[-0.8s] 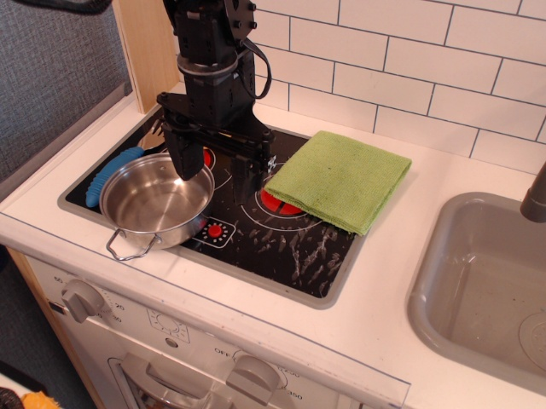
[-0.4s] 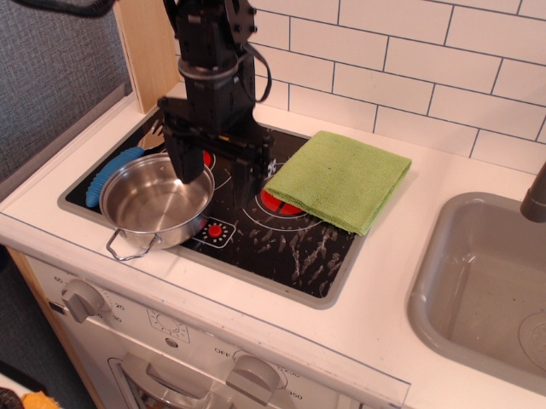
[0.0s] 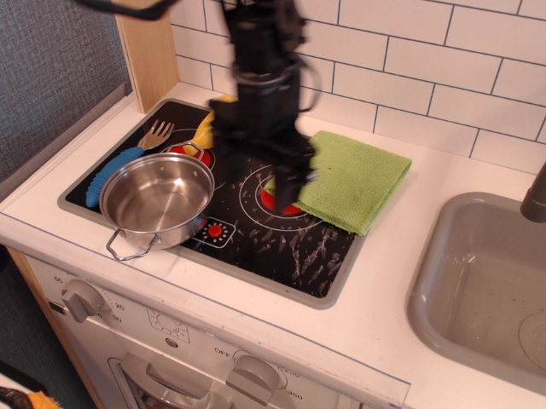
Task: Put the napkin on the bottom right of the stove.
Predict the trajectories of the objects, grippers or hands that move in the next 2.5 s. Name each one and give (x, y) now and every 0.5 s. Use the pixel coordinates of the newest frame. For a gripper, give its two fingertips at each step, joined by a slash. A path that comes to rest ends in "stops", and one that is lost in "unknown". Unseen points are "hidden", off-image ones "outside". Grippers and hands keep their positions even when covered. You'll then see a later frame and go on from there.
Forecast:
green folded napkin: (340, 180) (340, 180) (340, 180) (340, 181) (328, 231) (314, 274)
black robot gripper: (230, 182)/(282, 210) (287, 161)/(338, 186) (295, 168)/(346, 188) (297, 175)/(346, 195) (283, 224)/(335, 251) (264, 262)/(320, 291)

